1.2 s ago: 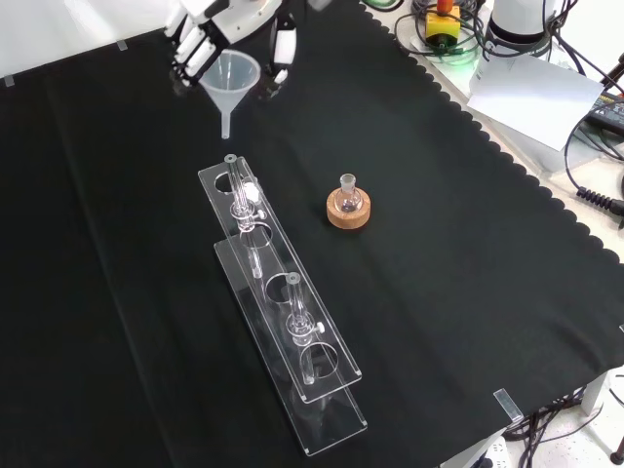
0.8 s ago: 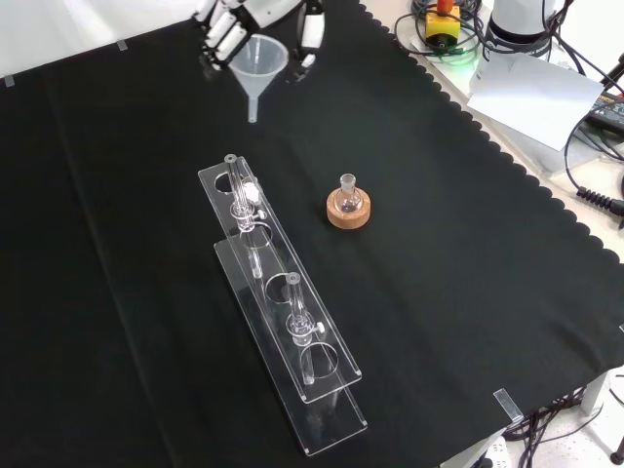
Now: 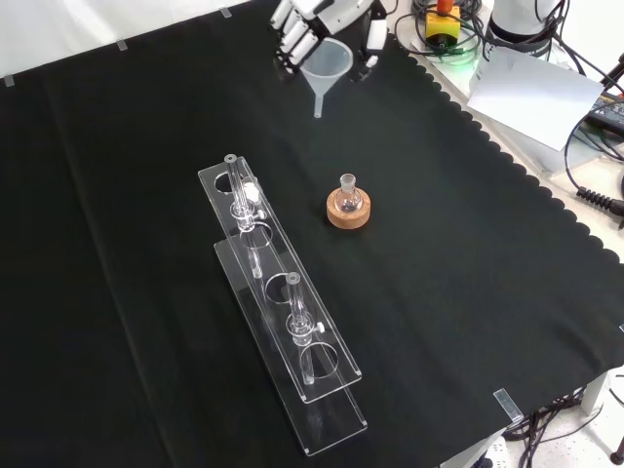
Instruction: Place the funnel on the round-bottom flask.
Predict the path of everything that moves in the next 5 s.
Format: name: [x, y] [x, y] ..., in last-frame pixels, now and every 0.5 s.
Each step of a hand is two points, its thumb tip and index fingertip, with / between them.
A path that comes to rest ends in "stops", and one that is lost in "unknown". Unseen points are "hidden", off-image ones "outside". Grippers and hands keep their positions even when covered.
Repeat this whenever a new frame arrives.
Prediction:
translucent plastic funnel: [324, 69] [333, 89] [343, 109] [351, 121] [354, 125] [353, 117] [351, 109] [342, 120] [356, 133] [359, 138] [354, 139]
white five-fingered robot hand: [356, 77]/[288, 77] [366, 96]/[299, 98] [375, 115]/[310, 120] [382, 127]/[318, 132] [385, 130]/[322, 134] [383, 122]/[319, 126] [382, 115]/[317, 117] [373, 127]/[308, 130] [387, 137]/[323, 143] [389, 143]/[326, 151] [384, 144]/[321, 151]

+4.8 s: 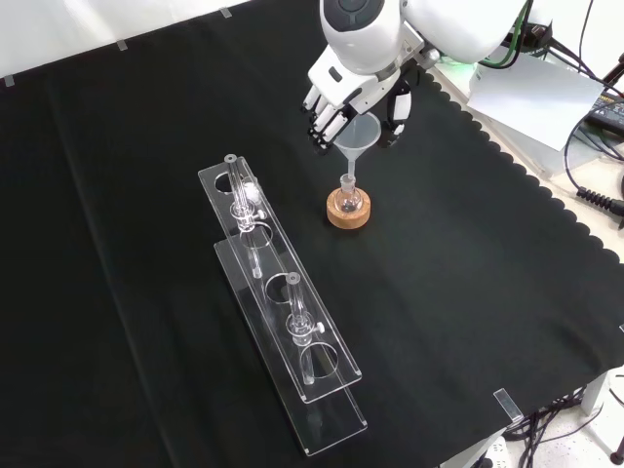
translucent plastic funnel: [356, 138] [352, 139] [348, 140] [346, 144] [347, 149] [348, 152] [349, 155] [343, 161] stops
white five-fingered robot hand: [385, 143]/[323, 151] [381, 144]/[318, 151] [378, 145]/[315, 152] [377, 148]/[314, 156] [378, 153]/[316, 161] [378, 155]/[317, 164] [378, 159]/[319, 168] [377, 158]/[313, 172] [380, 157]/[313, 173] [381, 149]/[310, 159] [381, 123]/[306, 120]

